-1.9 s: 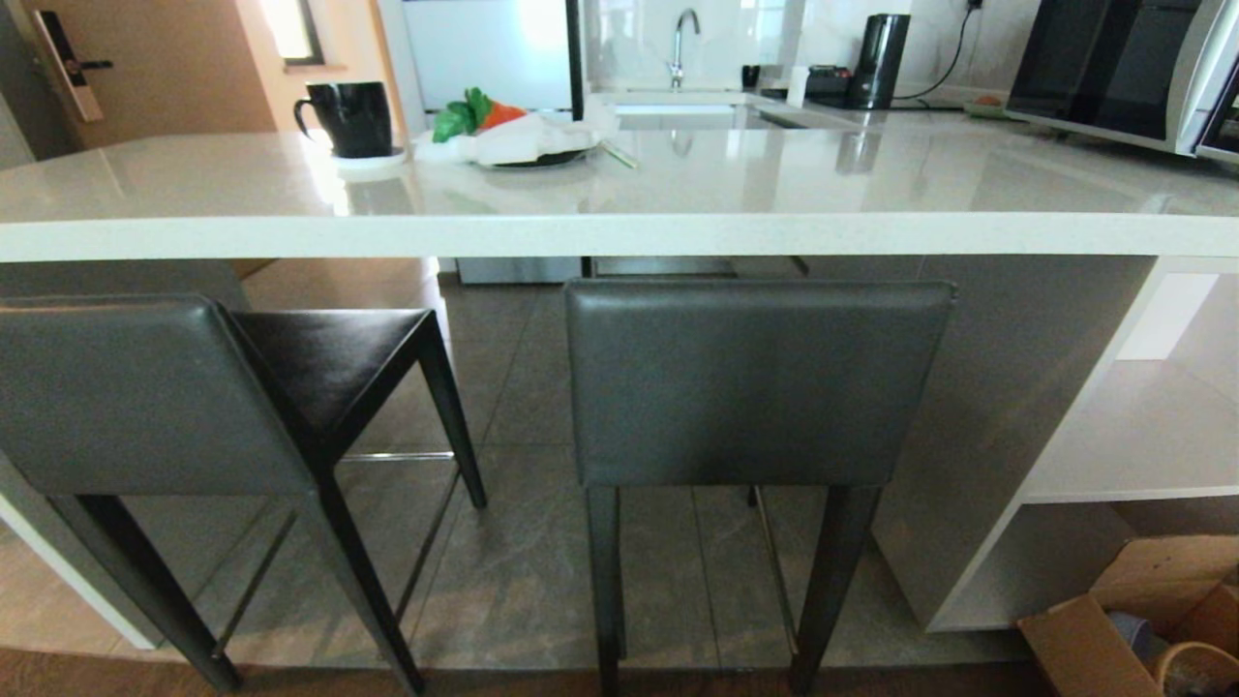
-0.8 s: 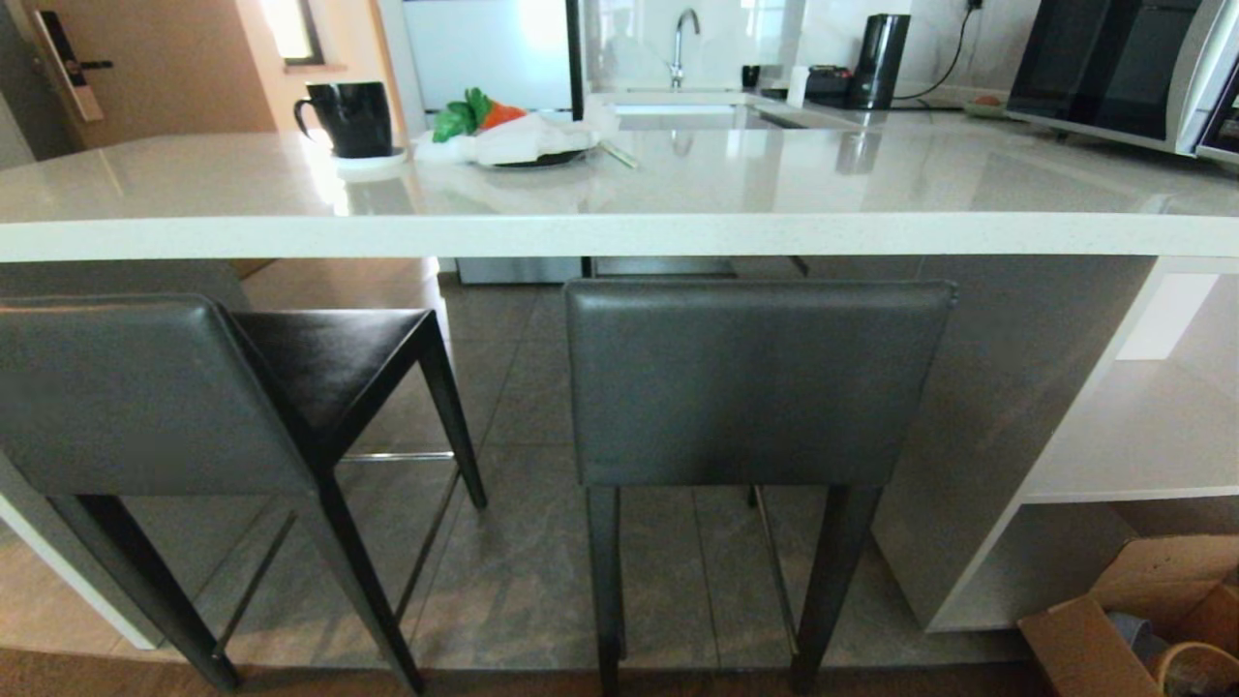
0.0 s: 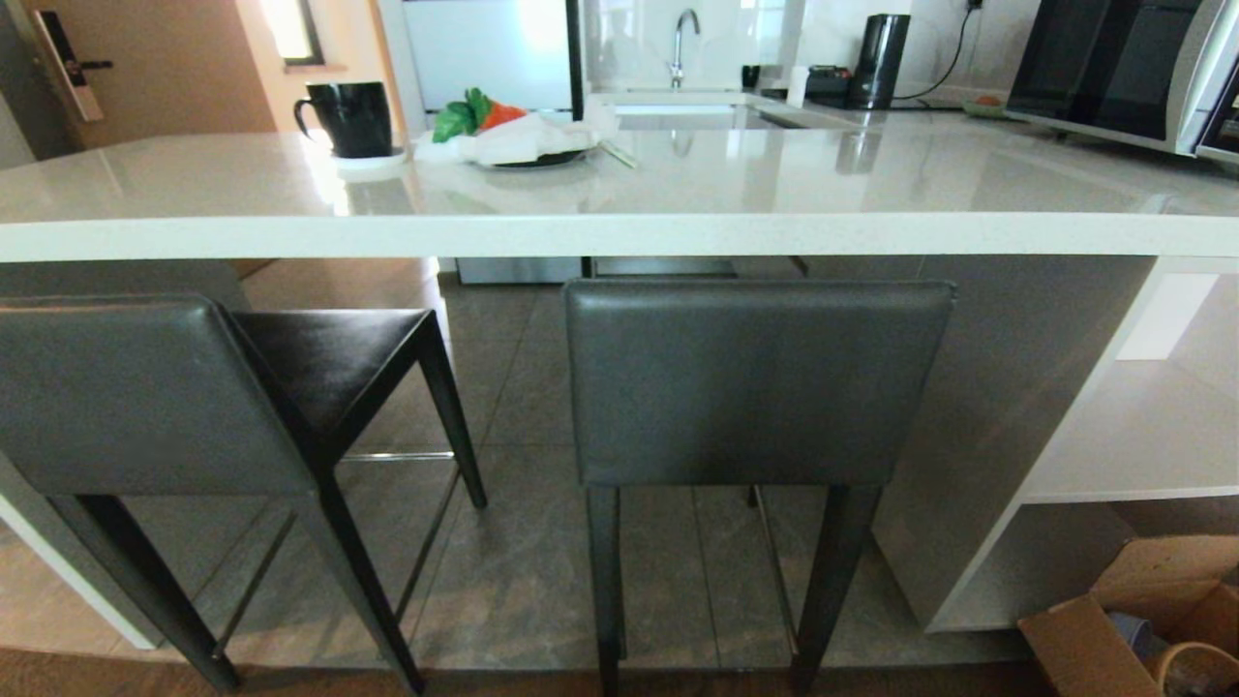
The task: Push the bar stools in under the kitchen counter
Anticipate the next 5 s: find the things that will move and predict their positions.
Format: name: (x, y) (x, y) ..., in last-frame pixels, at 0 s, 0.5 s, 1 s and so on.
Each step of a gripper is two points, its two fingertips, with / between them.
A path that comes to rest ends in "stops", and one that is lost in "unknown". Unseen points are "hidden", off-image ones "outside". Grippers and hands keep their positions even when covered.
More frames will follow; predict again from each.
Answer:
dark leather bar stool: (743, 430) (754, 450) (766, 477) (771, 488) (771, 488) (741, 488) (678, 488) (667, 486) stops

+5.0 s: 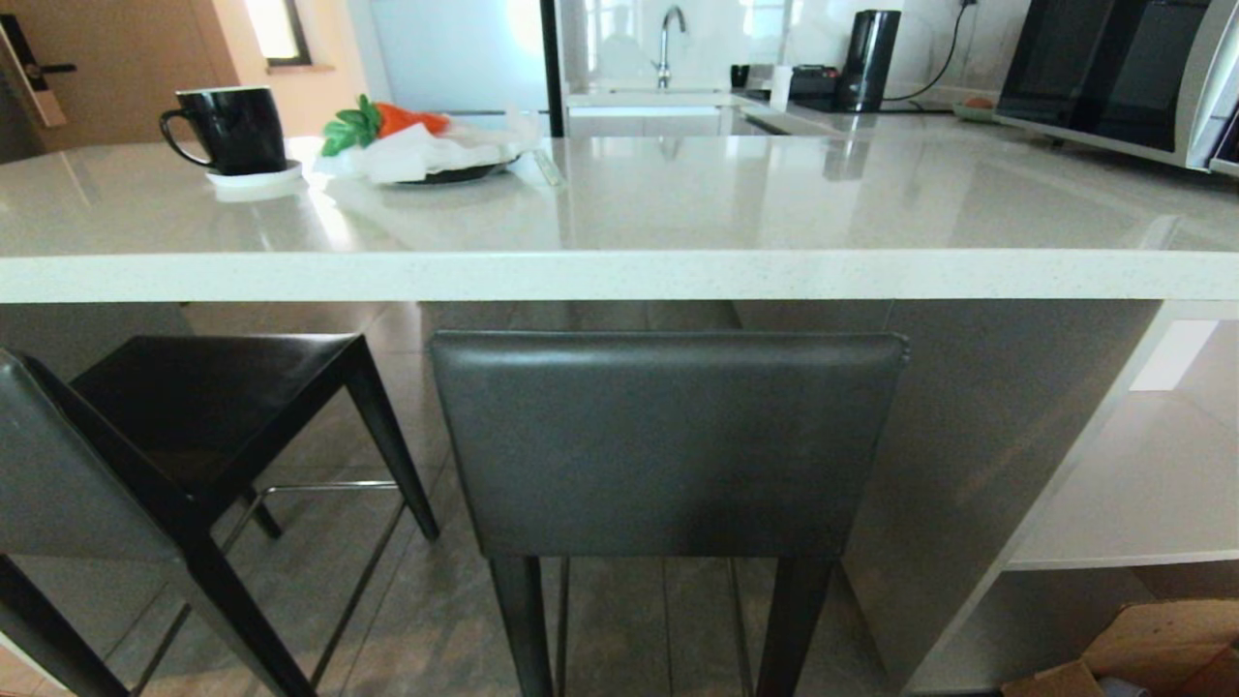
dark leather bar stool: (666, 486) (666, 486) (666, 486) (666, 486) (666, 486) (666, 486) (666, 486) (648, 487) (634, 488) (651, 490) (653, 494)
robot's left gripper: outside (44, 635)/(49, 636) (220, 457)/(224, 457) (364, 436)/(367, 437) (423, 440)/(426, 440) (428, 420)/(431, 420) (440, 412)/(442, 412) (448, 411)/(451, 411) (451, 415)/(454, 415) (478, 422)/(481, 423) (475, 426)/(478, 427)
robot's right gripper: outside outside (1064, 464)/(1068, 462) (955, 459)/(958, 458) (906, 424)/(909, 423) (870, 416)/(873, 416) (848, 402)/(851, 402) (805, 395)/(808, 394) (789, 400)/(792, 399) (805, 391)/(808, 390) (808, 396)/(811, 395)

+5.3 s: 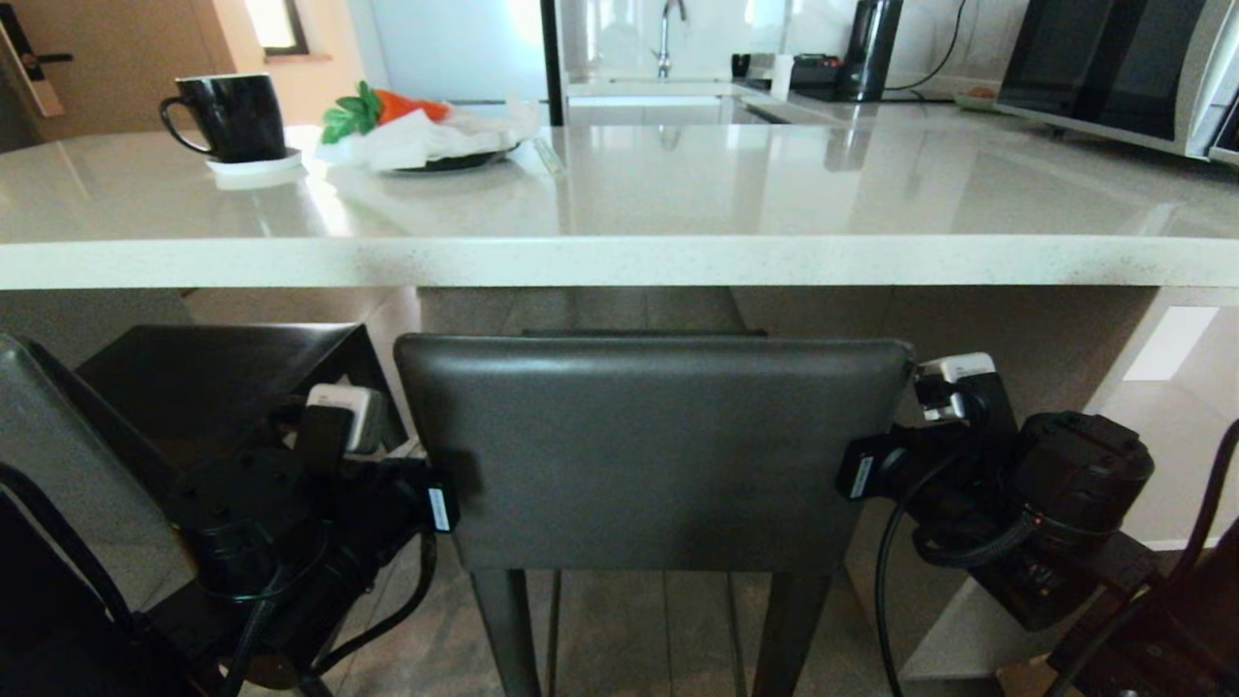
dark leather bar stool: (654, 496) (656, 498) (656, 502) (655, 509) (657, 517) (664, 526) (671, 535) (674, 540) stops
robot's left gripper: (473, 425)/(477, 425) (475, 423)/(478, 423) (475, 434)/(478, 435) (470, 455)/(473, 455) (471, 460)/(474, 461) (484, 499)/(488, 500) (469, 519)/(473, 520) (463, 517)/(467, 519) (445, 507)/(448, 507) (448, 506)/(451, 507) (372, 488)/(376, 488)
robot's right gripper: (811, 397)/(814, 396) (813, 394)/(816, 393) (812, 406)/(815, 405) (811, 415)/(814, 414) (818, 421)/(821, 421) (844, 458)/(847, 457) (852, 453)/(855, 452) (864, 448)/(867, 447) (885, 437)/(888, 436) (895, 451)/(898, 450) (958, 443)/(961, 443)

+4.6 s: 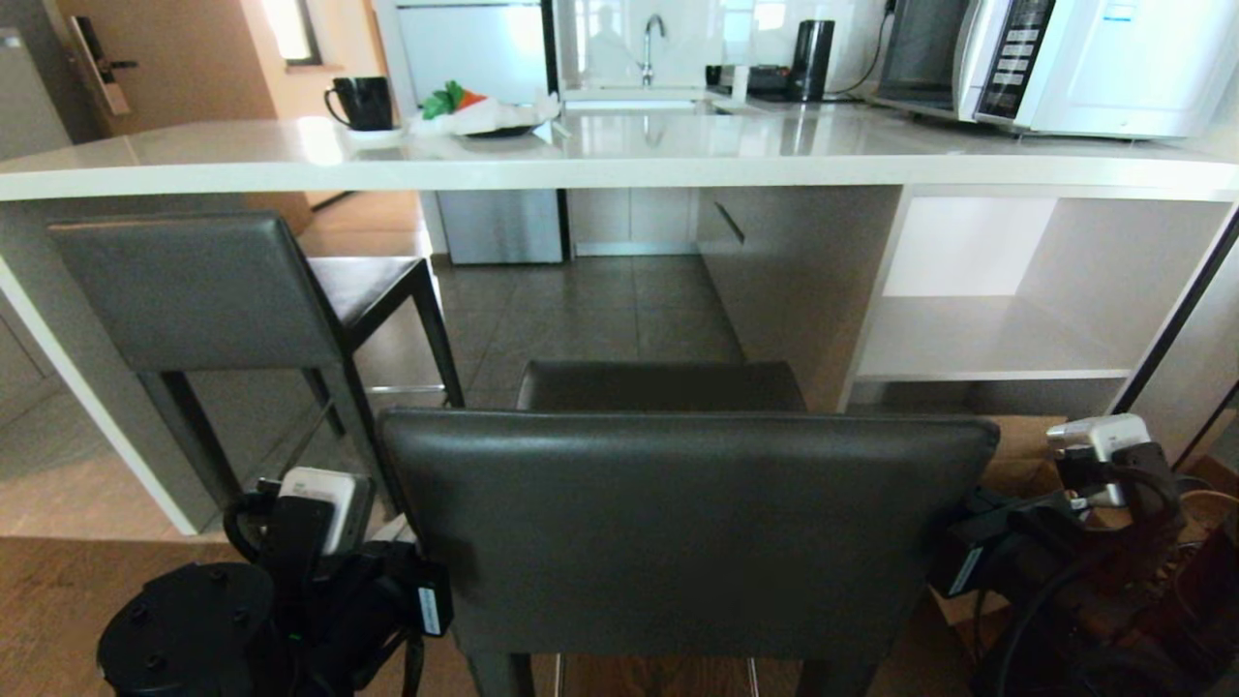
robot's left gripper: (448, 501)/(451, 502) (359, 492)/(362, 492) (250, 445)/(255, 445) (10, 434)/(16, 434) outside outside outside outside outside outside outside
robot's right gripper: (899, 449)/(902, 448) (966, 450)/(970, 450) (1051, 448)/(1055, 447) outside outside outside outside outside outside outside outside

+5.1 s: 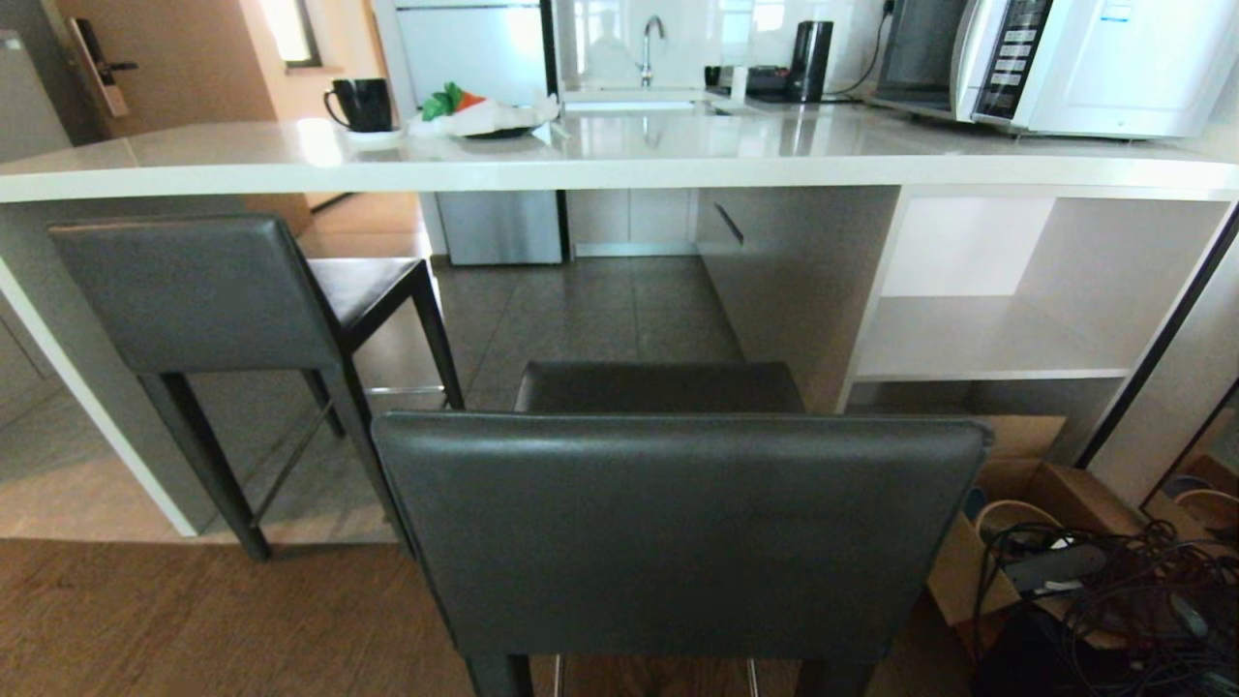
dark leather bar stool: (679, 542) (675, 535) (666, 518) (690, 509) (768, 508) (855, 507) (934, 504) (988, 502) (1020, 498) (1048, 492) (1072, 488)

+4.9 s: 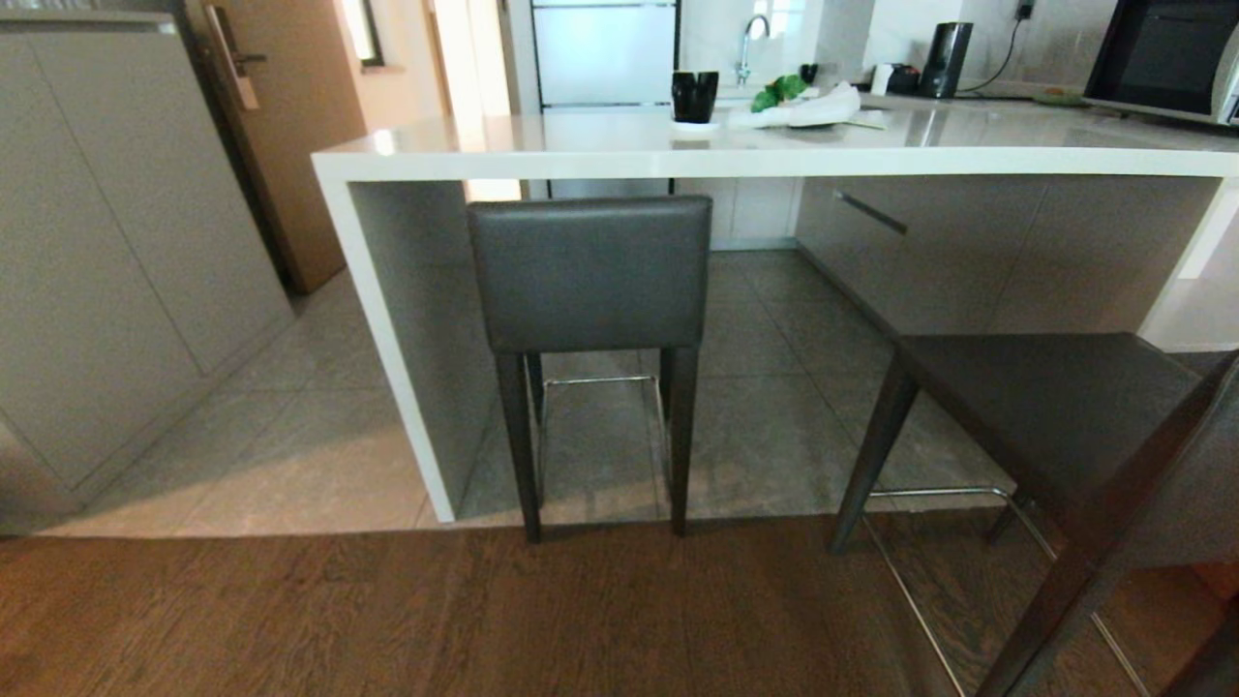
dark leather bar stool: (1069, 488) (1082, 489) (1100, 506) (1120, 532) (1139, 565) (1163, 610) (1177, 636) stops

